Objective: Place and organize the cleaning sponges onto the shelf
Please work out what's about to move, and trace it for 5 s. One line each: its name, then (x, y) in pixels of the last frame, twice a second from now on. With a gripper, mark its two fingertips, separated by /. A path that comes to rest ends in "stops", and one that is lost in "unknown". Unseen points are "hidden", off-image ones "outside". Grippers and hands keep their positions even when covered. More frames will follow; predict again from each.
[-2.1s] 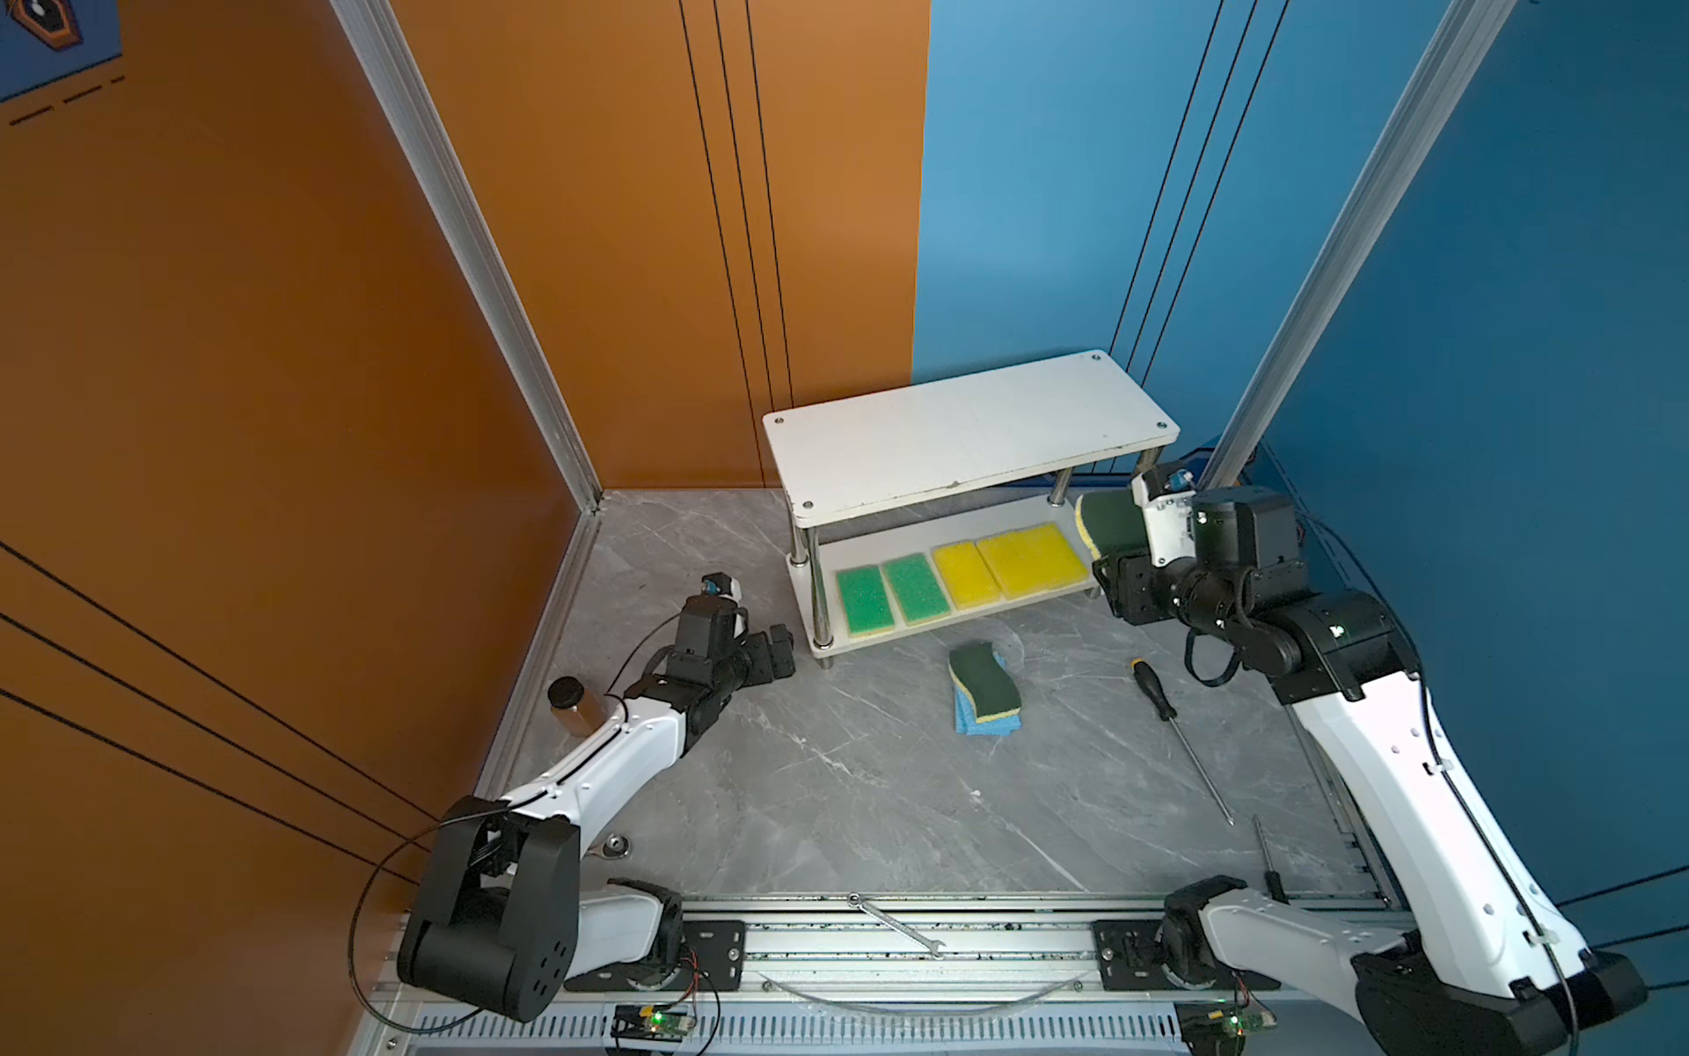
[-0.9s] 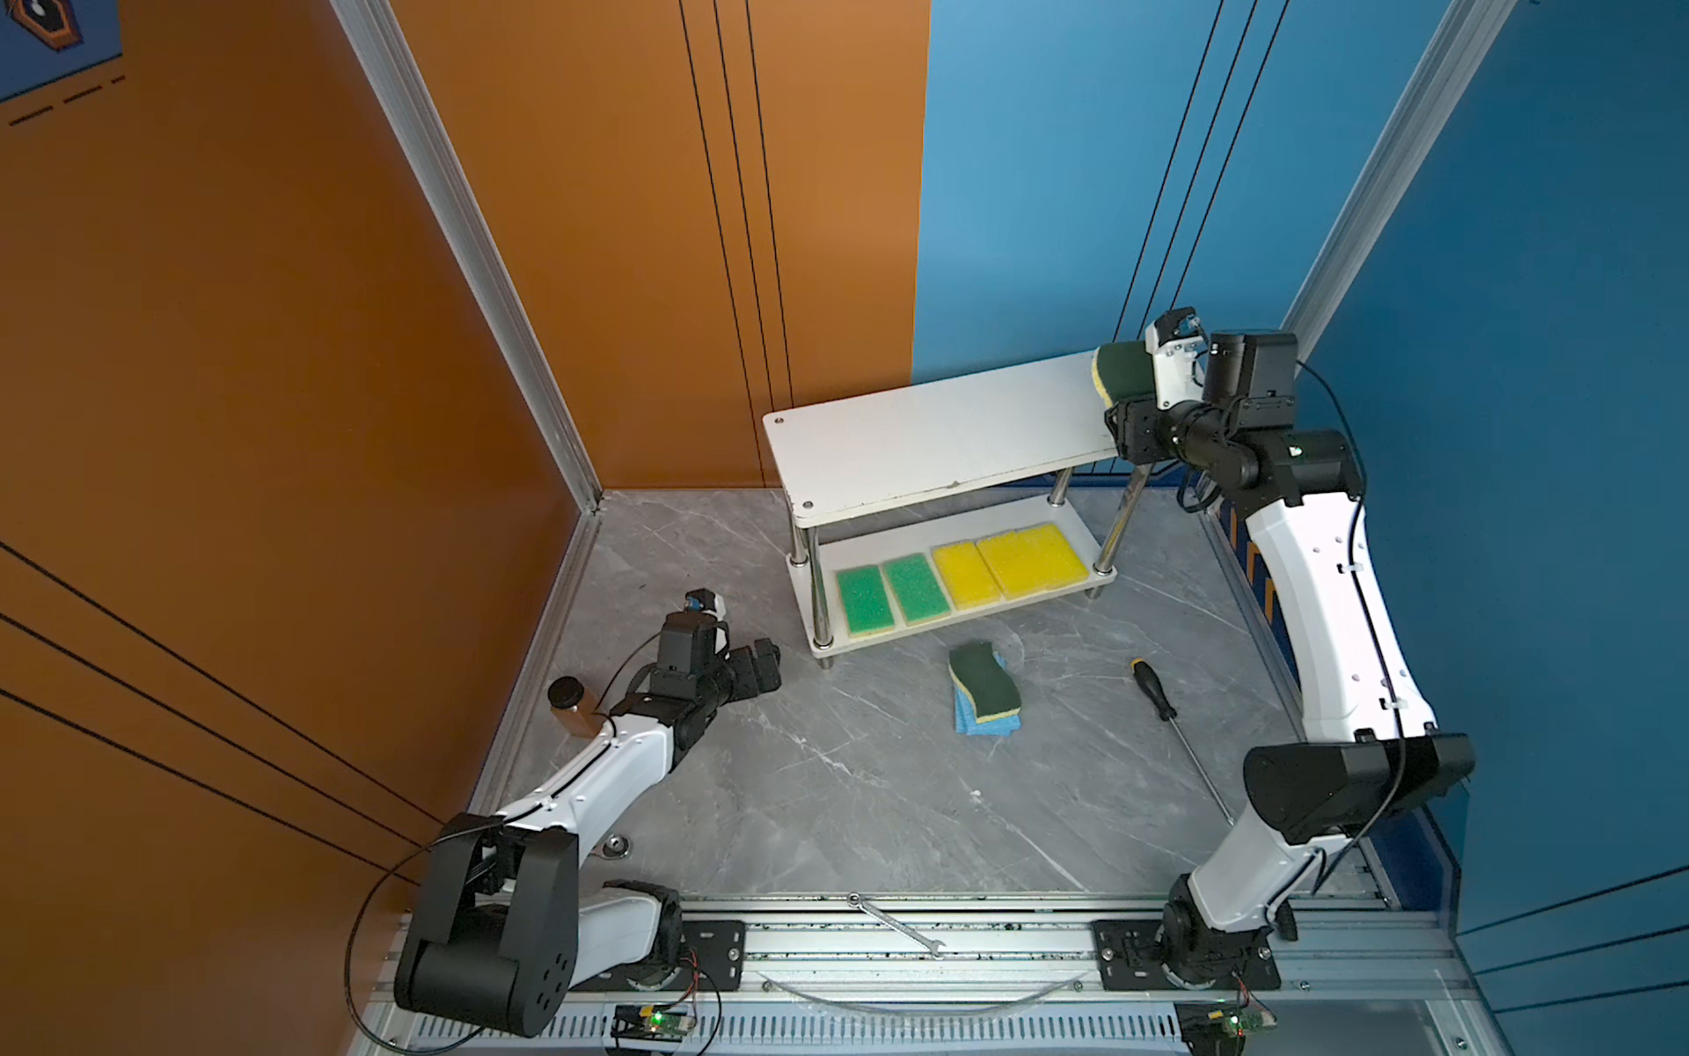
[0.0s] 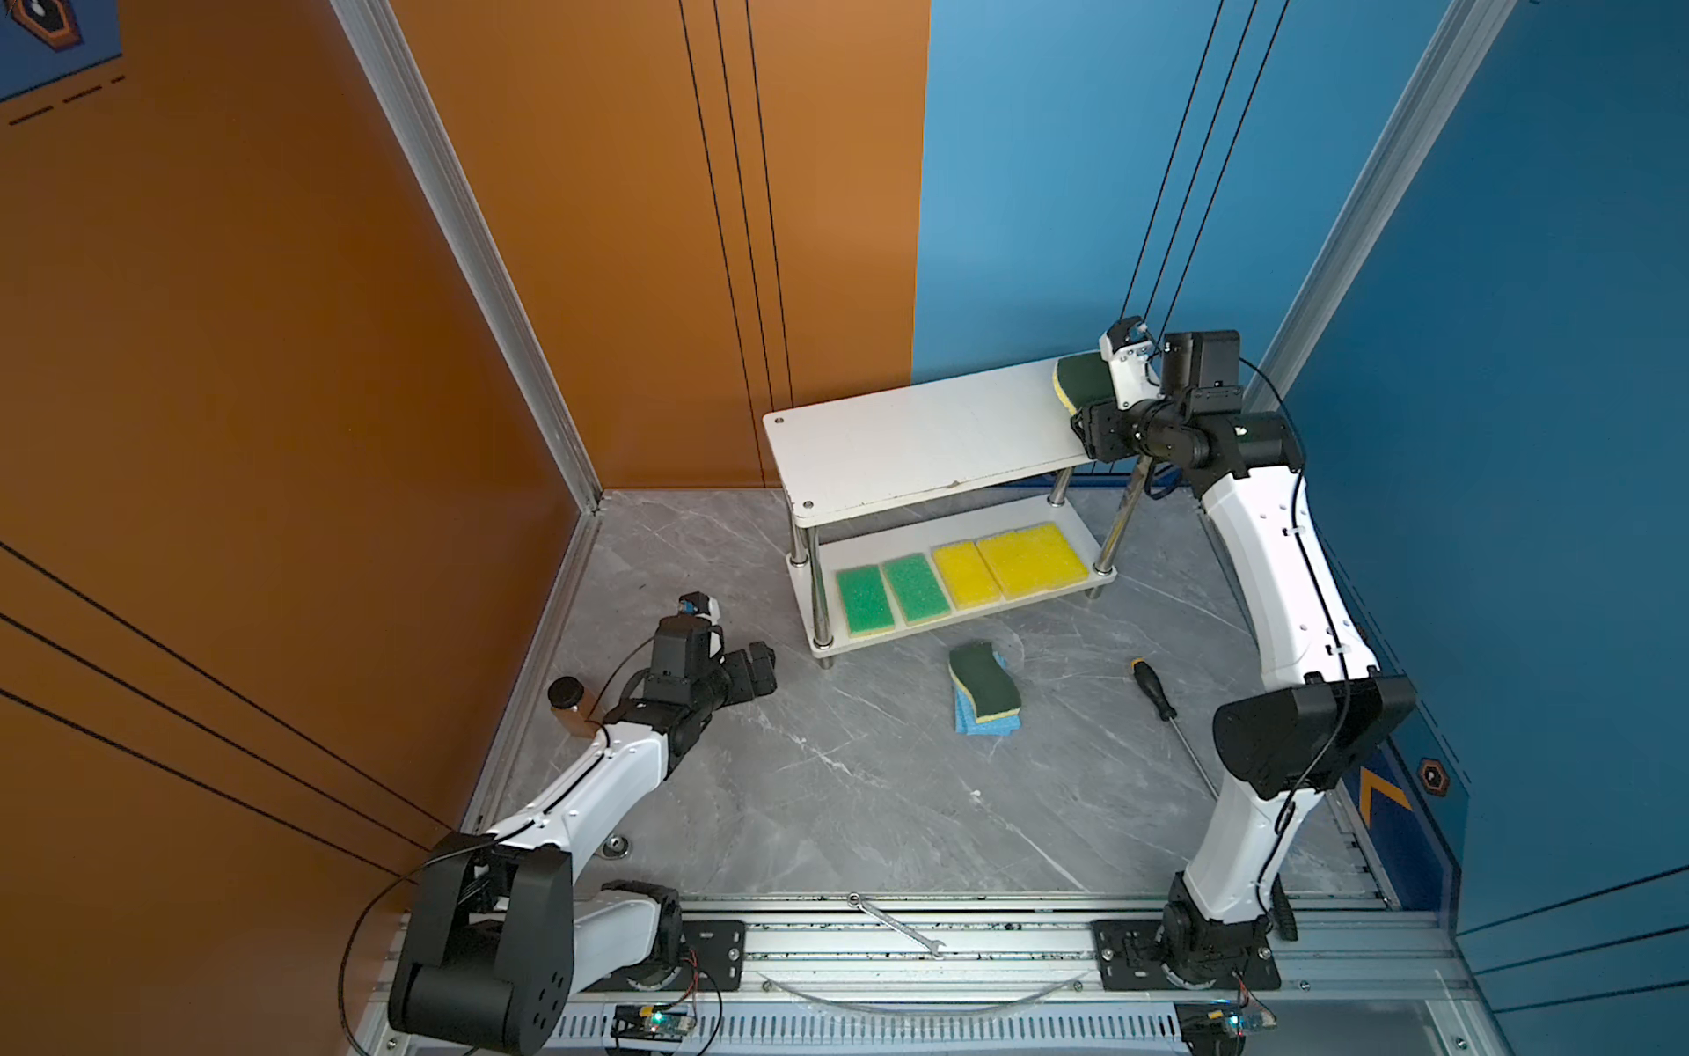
right gripper: (1074, 414)/(1079, 430) (1069, 414)/(1074, 430) (1061, 414)/(1072, 438) (1062, 448)/(1073, 476) (1063, 490)/(1076, 522) (1040, 561)/(1056, 590) (997, 635)/(1014, 661) (966, 671)/(982, 699) stops

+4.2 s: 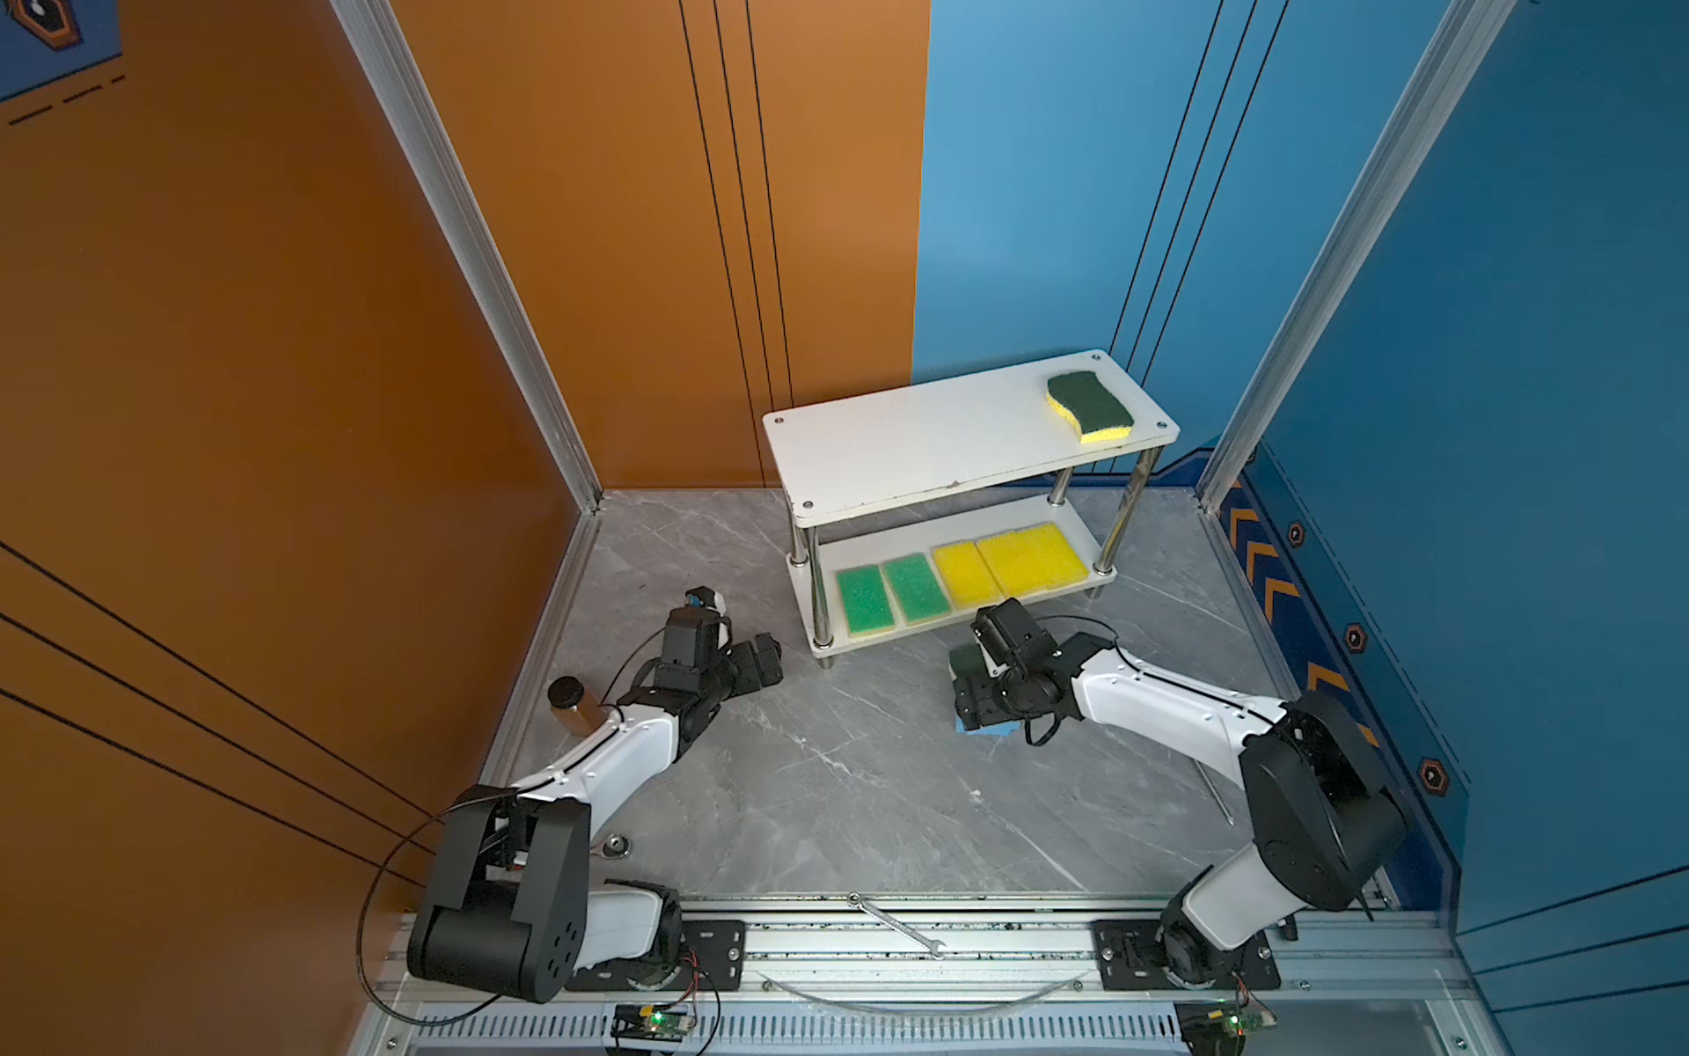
green and yellow sponge: (984, 681) (983, 676) (981, 671) (979, 665) (992, 617) (1019, 543) (1048, 451) (1044, 402) (1037, 391) (1025, 407) (1018, 419)
left gripper: (778, 644)/(781, 676) (793, 645)/(794, 669) (808, 646)/(808, 662) (823, 647)/(821, 655) stops
right gripper: (955, 684)/(968, 715) (959, 683)/(970, 709) (962, 682)/(972, 703) (966, 681)/(974, 697) (984, 643)/(990, 659) (1012, 578)/(1017, 594) (1037, 488)/(1042, 504) (1034, 437)/(1039, 452) (1025, 425)/(1030, 441) (1017, 429)/(1022, 445) (1010, 432)/(1016, 449)

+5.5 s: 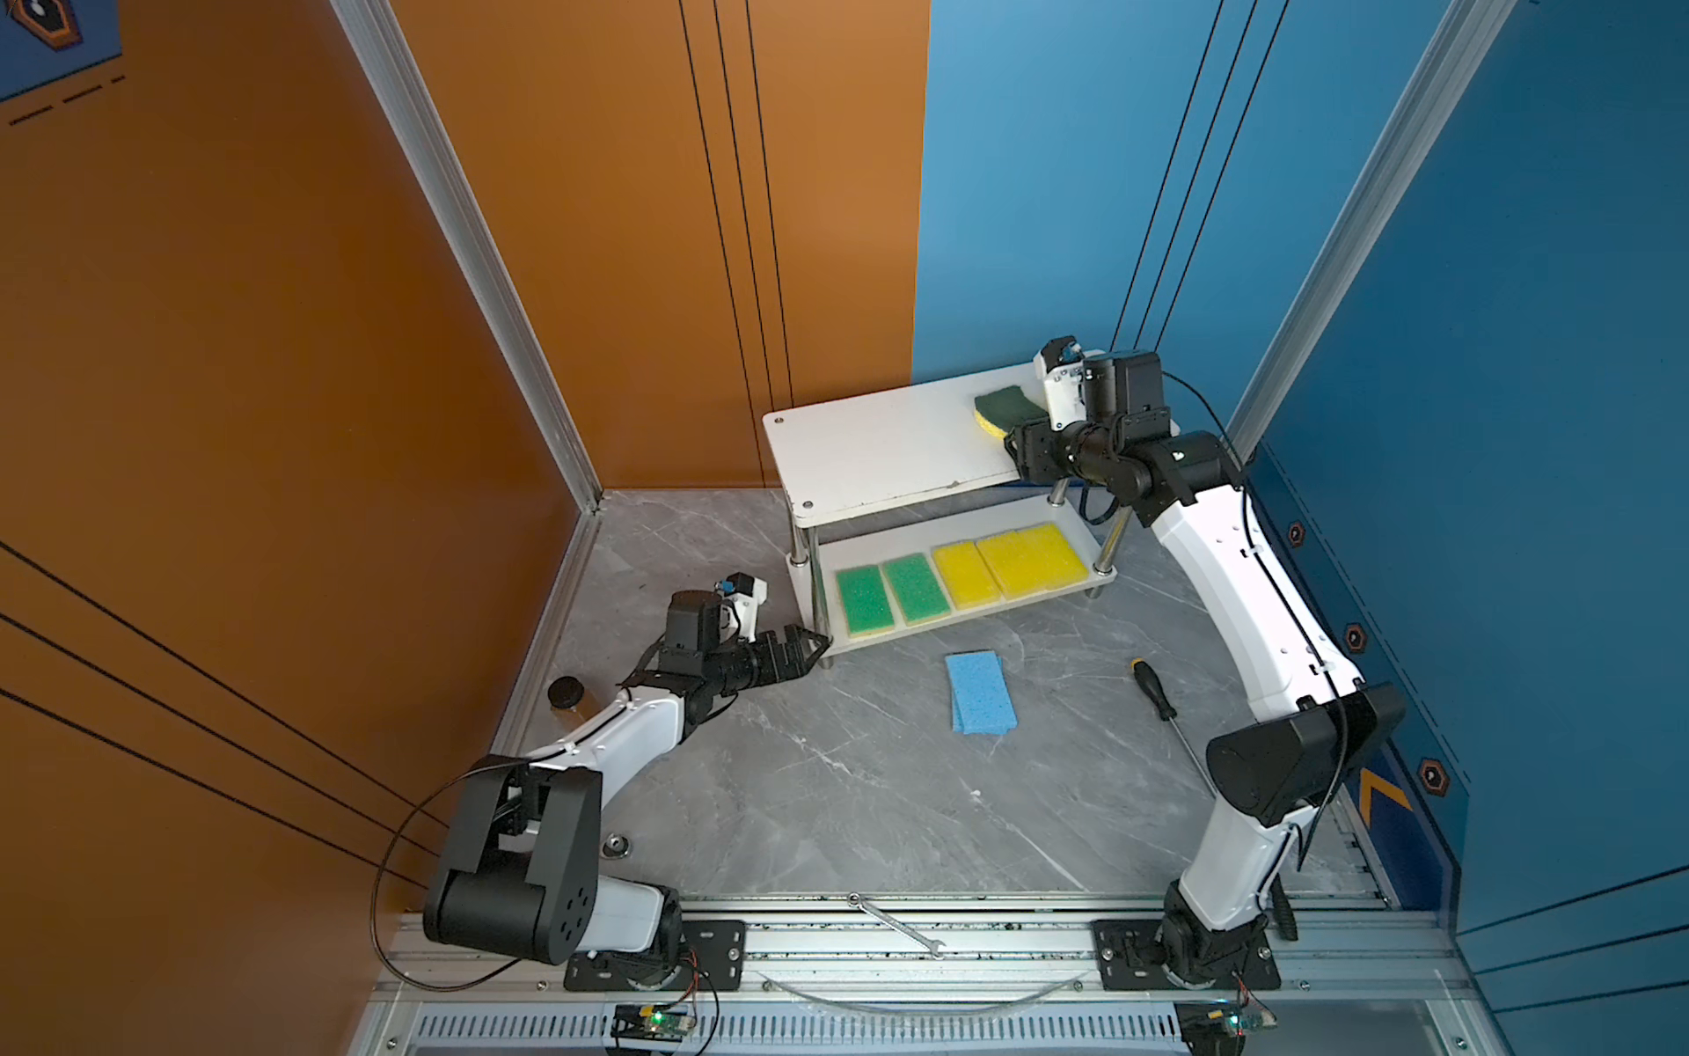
blue sponge: (982, 692) (982, 692) (982, 692) (982, 692) (982, 692) (982, 692) (982, 692) (982, 692) (982, 692) (976, 671) (977, 603)
right gripper: (1005, 436)/(1011, 454) (998, 436)/(1008, 466) (1009, 458)/(1024, 491) (1018, 515)/(1036, 549) (986, 607)/(999, 641) (945, 670)/(956, 709) (943, 683)/(954, 723) (950, 687)/(958, 721) (958, 689)/(963, 713) (961, 673)/(963, 694) (961, 627)/(966, 643)

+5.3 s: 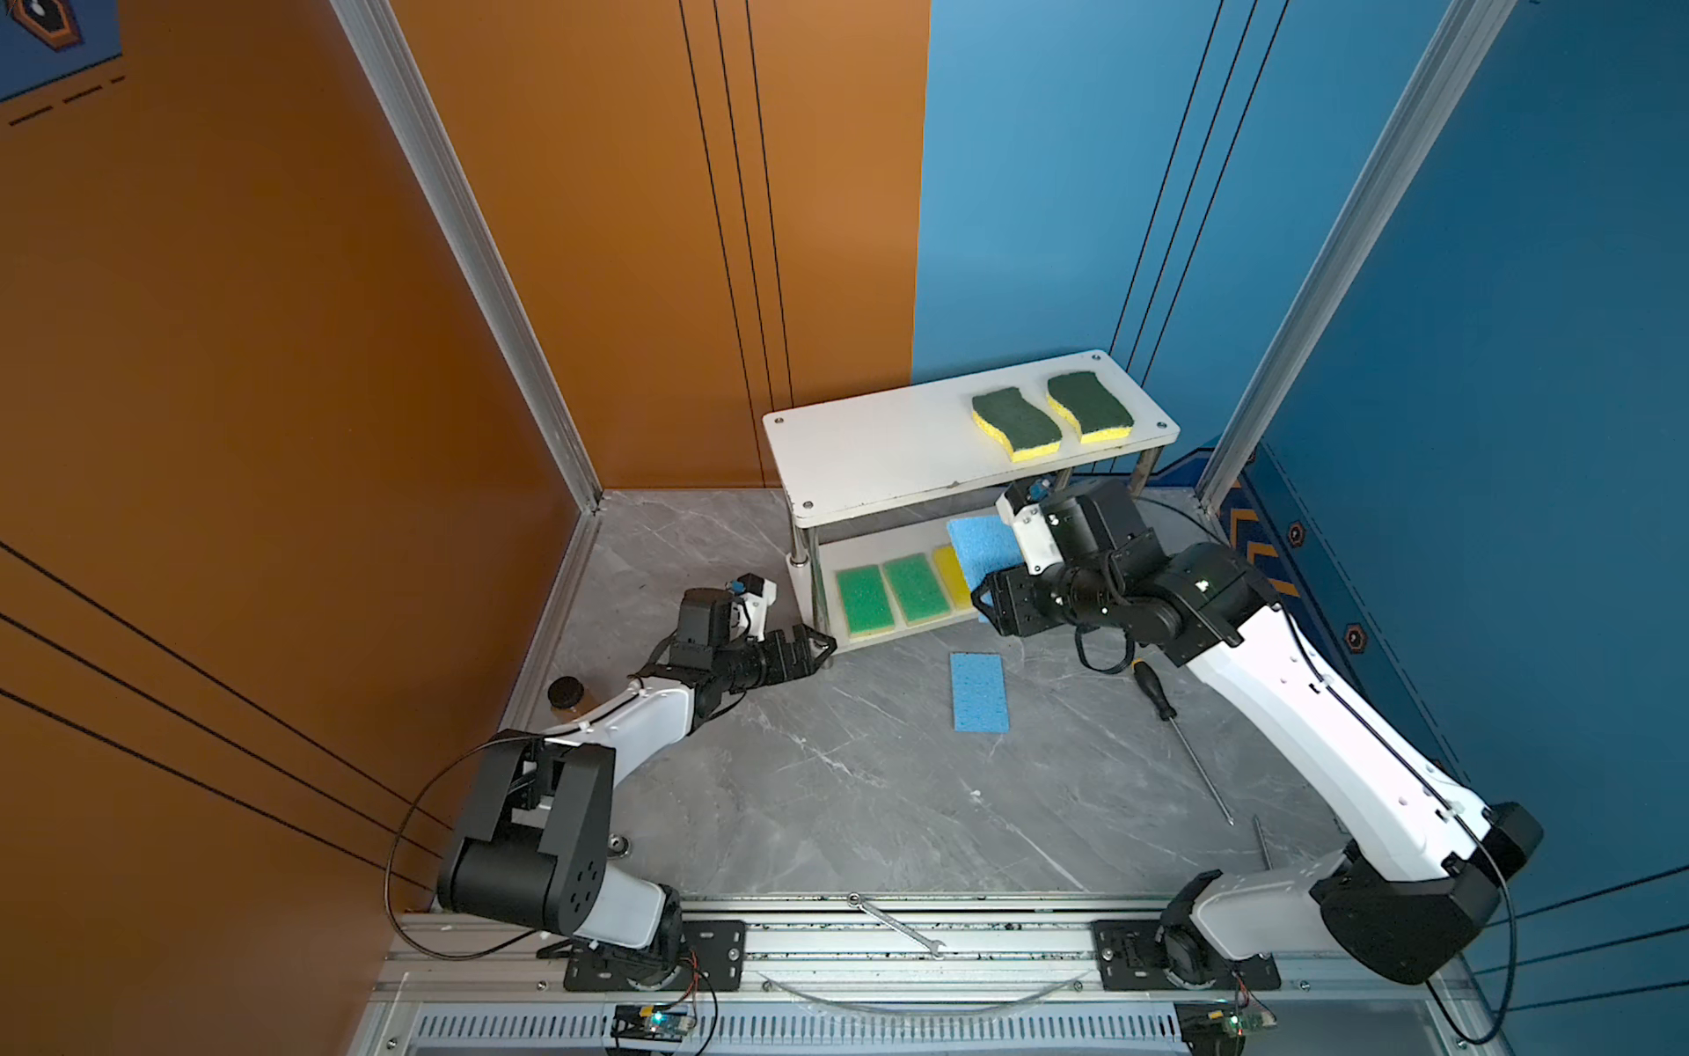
blue sponge: (984, 552) (987, 470) (963, 433) (948, 414) (943, 414) (926, 425) (928, 428) (929, 432) stops
right gripper: (971, 589)/(976, 605) (971, 510)/(976, 525) (947, 467)/(953, 483) (935, 451)/(940, 467) (927, 451)/(932, 467) (911, 454)/(916, 470) (909, 453)/(916, 471) (907, 451)/(916, 476) (904, 449)/(918, 489) stops

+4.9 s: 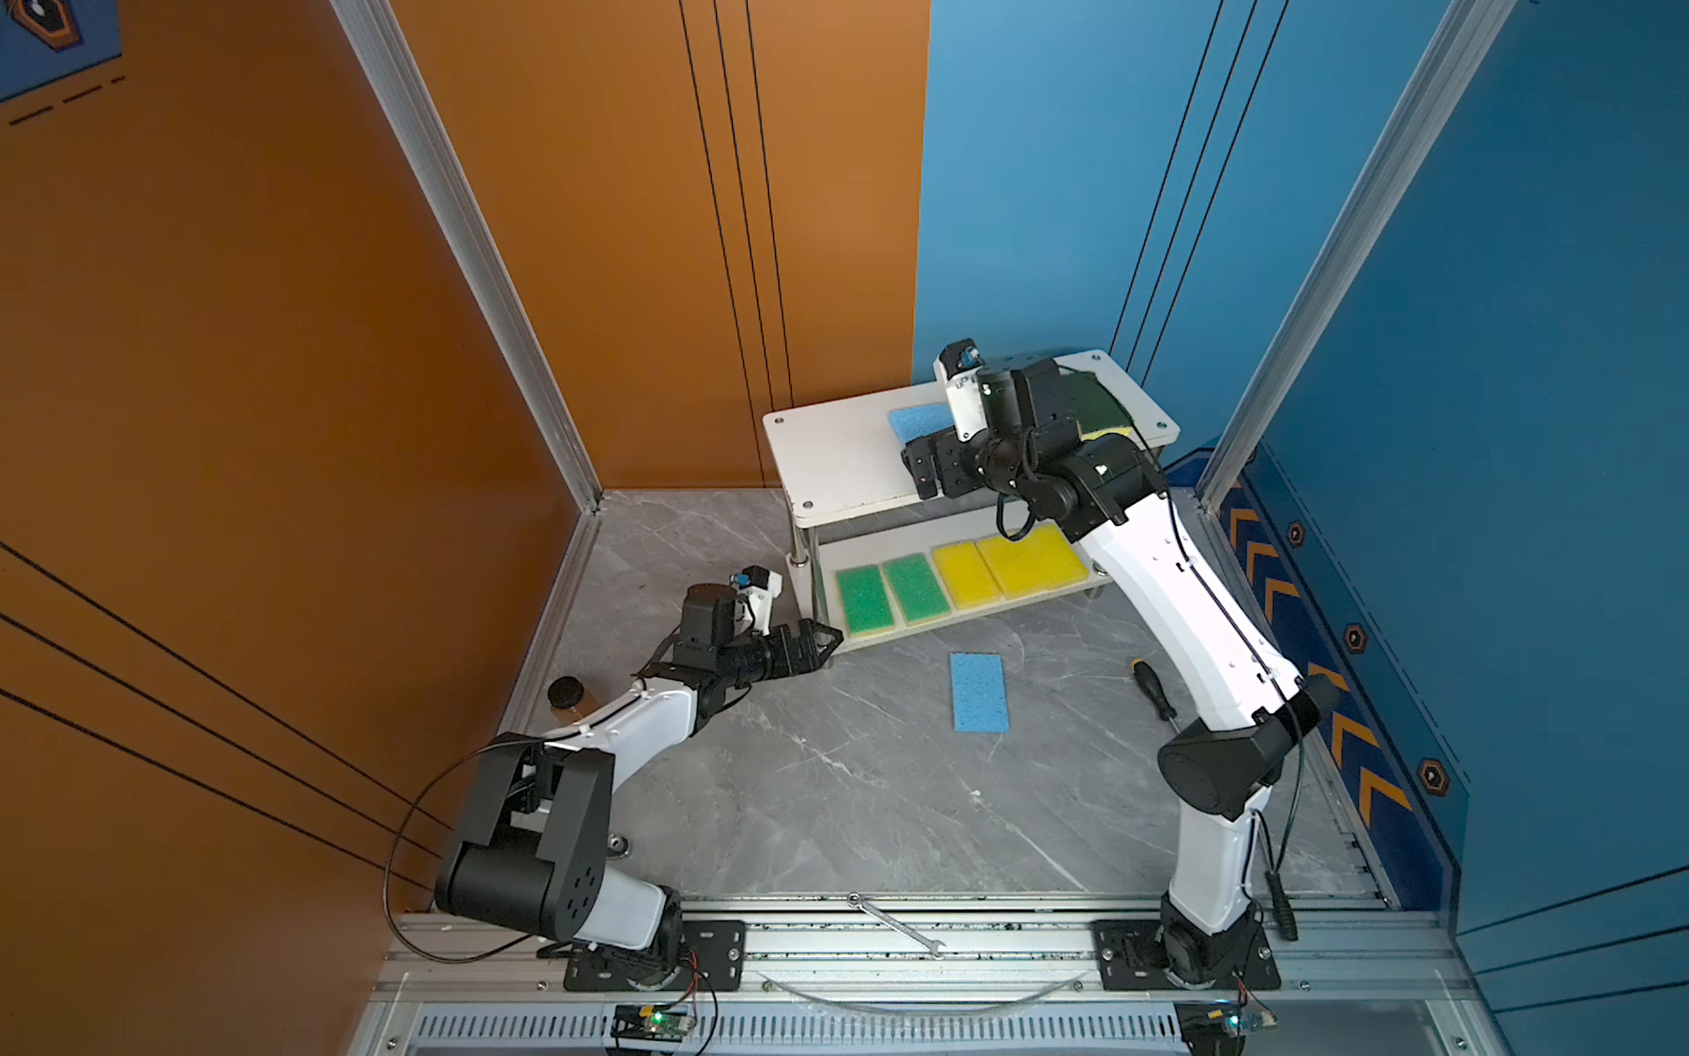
right gripper: (903, 446)/(921, 491) (940, 473)/(961, 515) (958, 554)/(976, 597) (951, 603)/(962, 643) (949, 646)/(955, 686) (943, 664)/(950, 706) (940, 673)/(945, 712) (940, 678)/(947, 720) (946, 687)/(952, 725) (953, 691)/(958, 720) (946, 682)/(949, 706)

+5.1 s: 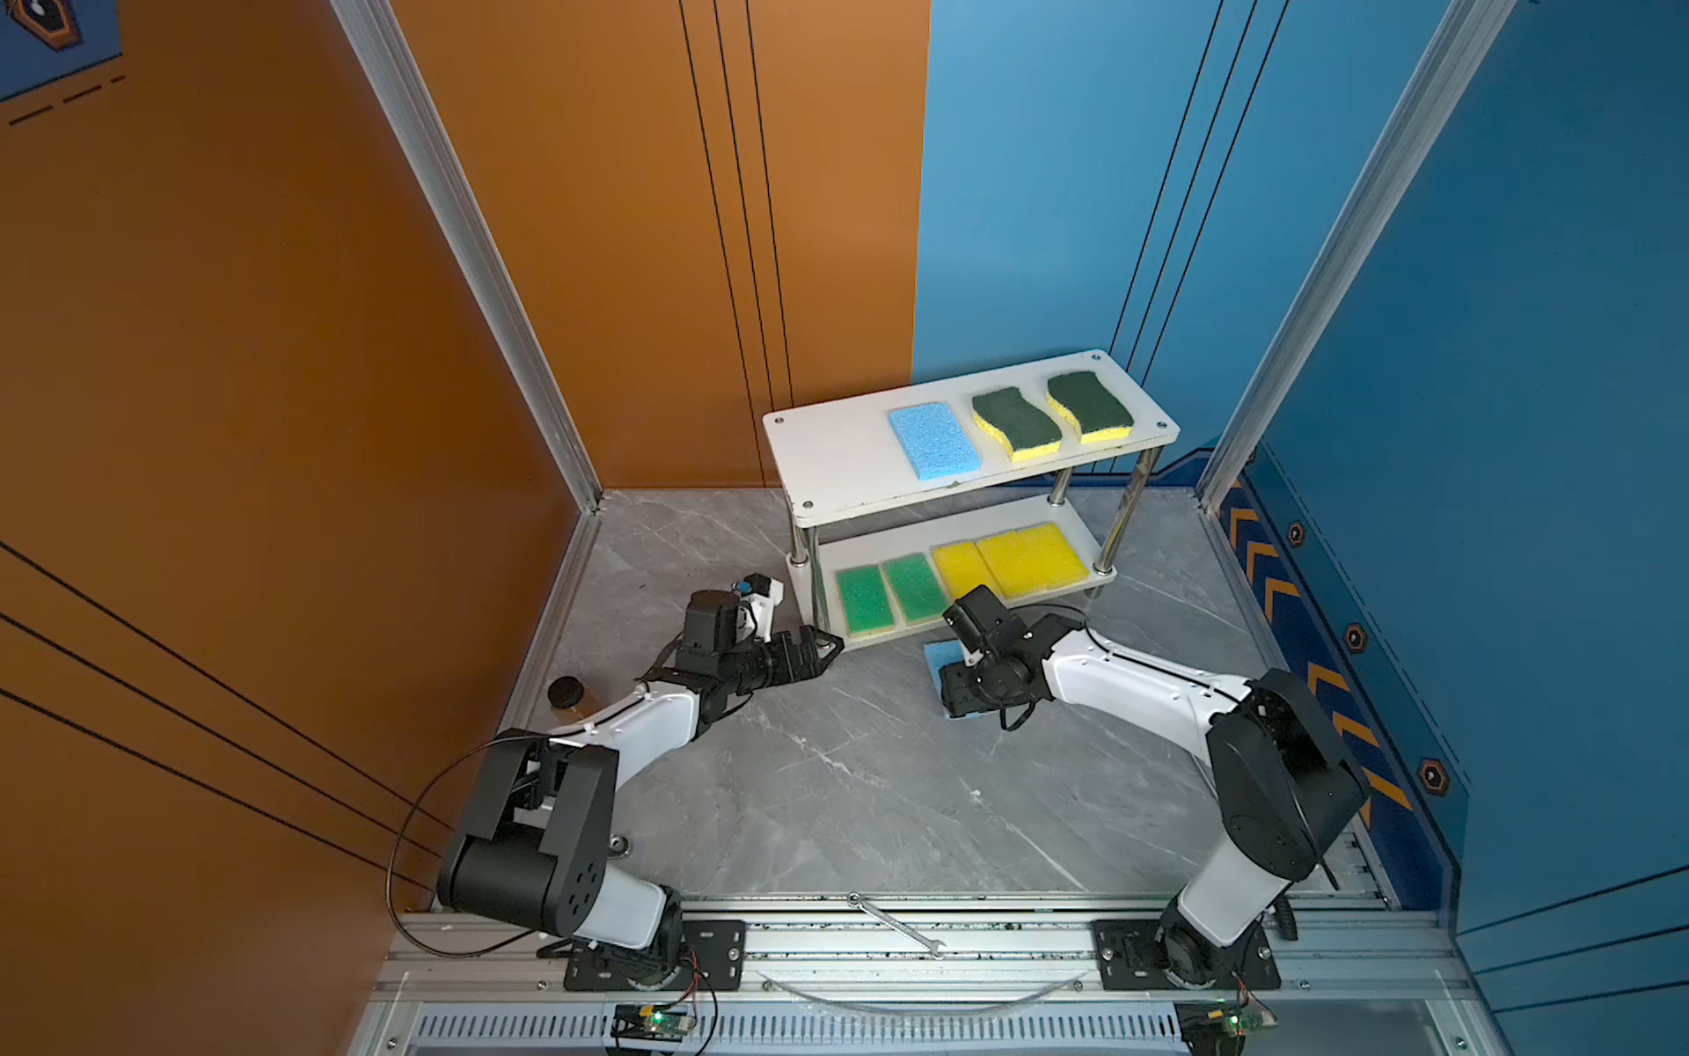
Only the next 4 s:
blue sponge: (958, 676) (955, 625) (952, 574) (958, 515) (909, 475) (859, 465) (849, 451) stops
right gripper: (942, 678)/(945, 702) (942, 637)/(946, 656) (942, 595)/(947, 610) (945, 549)/(950, 562) (901, 508)/(906, 522) (850, 496)/(856, 511) (839, 481)/(844, 497) stops

